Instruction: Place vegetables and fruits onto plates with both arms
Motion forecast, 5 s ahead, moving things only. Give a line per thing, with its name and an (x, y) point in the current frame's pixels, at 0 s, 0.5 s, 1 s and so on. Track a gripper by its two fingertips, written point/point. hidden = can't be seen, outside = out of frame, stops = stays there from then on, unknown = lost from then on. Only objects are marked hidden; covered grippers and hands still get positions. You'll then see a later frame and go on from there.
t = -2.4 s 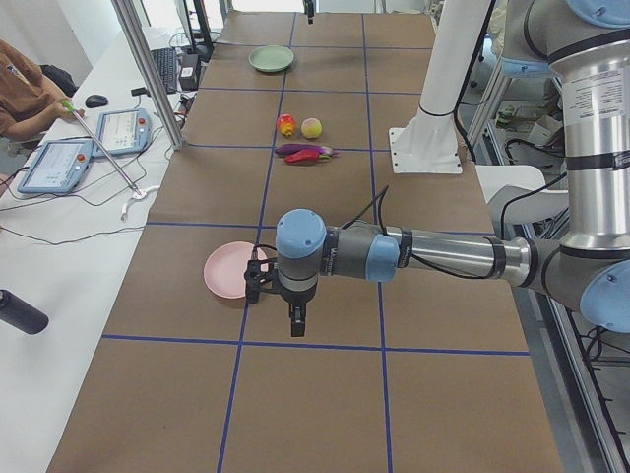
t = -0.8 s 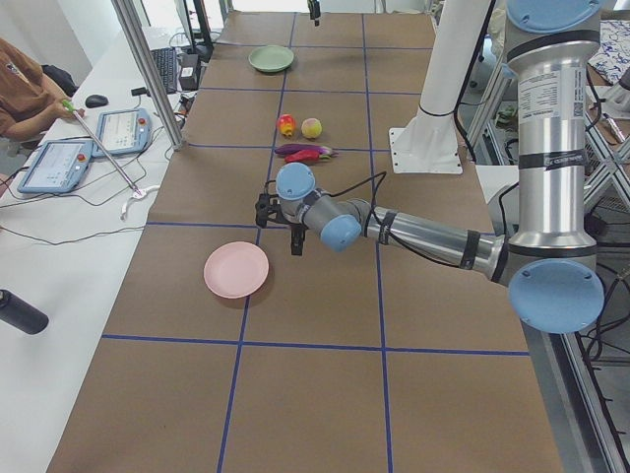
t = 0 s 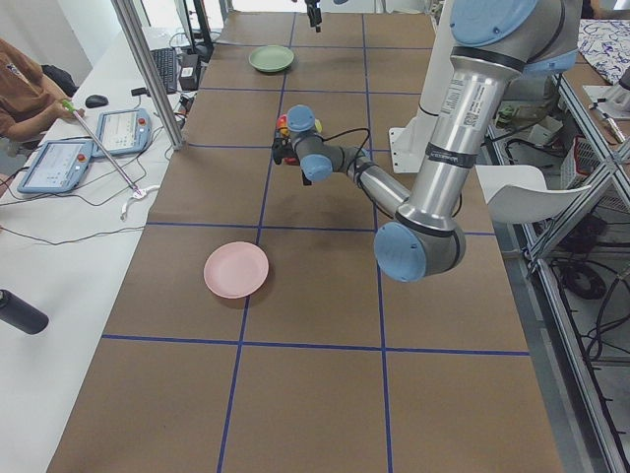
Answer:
red chili pepper: (305, 156) (303, 152) (300, 149) (297, 146) (269, 169) (241, 199) (220, 245) (211, 268) (213, 274) stops
robot's left gripper: (308, 172)/(308, 152) (315, 166)/(314, 148) (317, 161)/(317, 153) (312, 149)/(312, 142) (291, 153)/(290, 146) (257, 204)/(256, 197) (235, 260)/(234, 252) (230, 273)/(229, 265) (228, 275)/(228, 266) (226, 279)/(224, 256) (225, 279)/(223, 254)
robot's right gripper: (318, 36)/(314, 31) (318, 38)/(314, 33) (318, 39)/(314, 33) (318, 39)/(314, 34) (305, 48)/(304, 42) (298, 70)/(300, 63) (293, 99)/(297, 91) (287, 106)/(293, 98) (279, 115)/(290, 111) (279, 119)/(291, 115) (282, 123)/(293, 119)

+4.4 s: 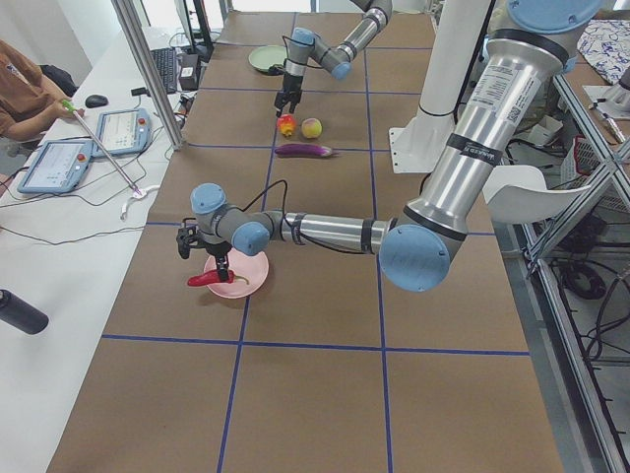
red-yellow pomegranate: (285, 125) (284, 124) (284, 123) (283, 121) (270, 91) (262, 66) (268, 57) (274, 52) (278, 51) stops
robot's left gripper: (226, 279)/(224, 257) (225, 279)/(223, 254) (225, 278)/(223, 254) (224, 262)/(221, 238) (258, 204)/(254, 182) (292, 161)/(289, 143) (306, 152)/(305, 135) (312, 154)/(313, 137) (316, 157)/(319, 142) (317, 157)/(320, 146) (317, 149)/(318, 143)
robot's right gripper: (278, 118)/(290, 114) (282, 123)/(293, 119) (281, 125)/(291, 121) (279, 121)/(289, 118) (261, 95)/(271, 92) (256, 64)/(263, 59) (263, 56)/(270, 49) (272, 55)/(279, 48) (268, 50)/(278, 43) stops

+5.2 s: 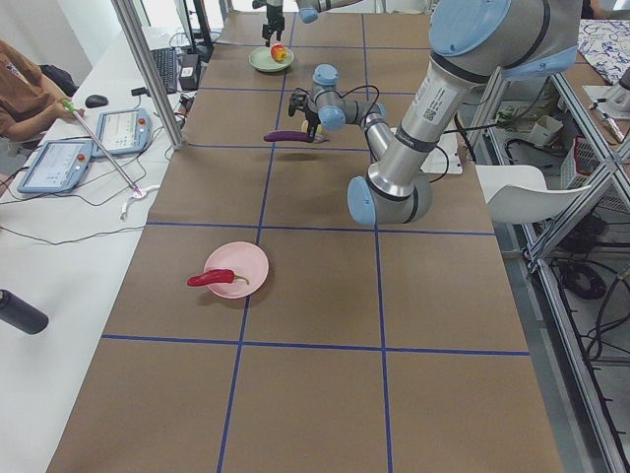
purple eggplant: (293, 136) (260, 175) (227, 214) (218, 243) (210, 271) stops
robot's left gripper: (308, 143)/(309, 137) (281, 165)/(280, 159) (247, 214)/(245, 208) (227, 255)/(225, 248) (226, 265)/(223, 249) (226, 247)/(222, 226) (228, 237)/(224, 216) stops
robot's right gripper: (268, 48)/(278, 43) (277, 54)/(287, 51) (293, 76)/(301, 72) (297, 83)/(305, 79) (298, 86)/(307, 81) (303, 92)/(310, 86) (305, 110)/(316, 105) (307, 118)/(320, 117) (310, 122)/(323, 120) (308, 126)/(321, 124) (306, 129)/(317, 127)

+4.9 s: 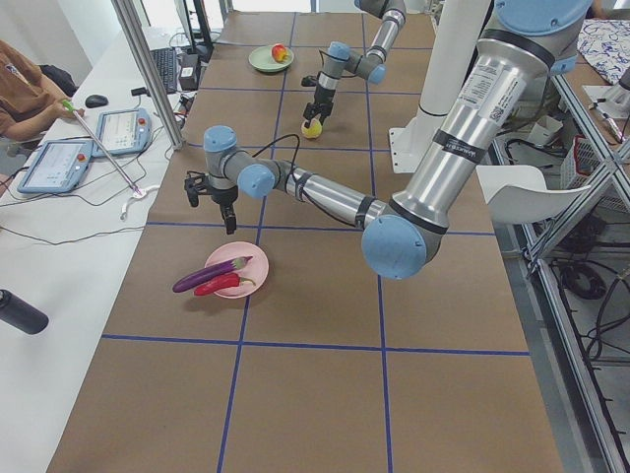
yellow-green peach: (311, 128) (297, 105) (283, 82) (273, 64) (273, 57) stops
robot's left gripper: (230, 233)/(224, 212) (230, 232)/(225, 211) (239, 232)/(234, 210) (249, 248)/(250, 224) (249, 263)/(252, 237) (248, 265)/(251, 239) (253, 277)/(257, 250) (255, 306)/(262, 275) (257, 331)/(262, 297) (263, 324)/(266, 290) (262, 320)/(267, 286)
robot's right gripper: (306, 129)/(318, 126) (298, 120)/(310, 119) (274, 88)/(285, 86) (268, 63)/(275, 58) (270, 56)/(275, 49) (270, 57)/(277, 48) (267, 38)/(273, 31) (275, 16)/(280, 10) (291, 7)/outside (301, 7)/outside (301, 10)/(303, 3)

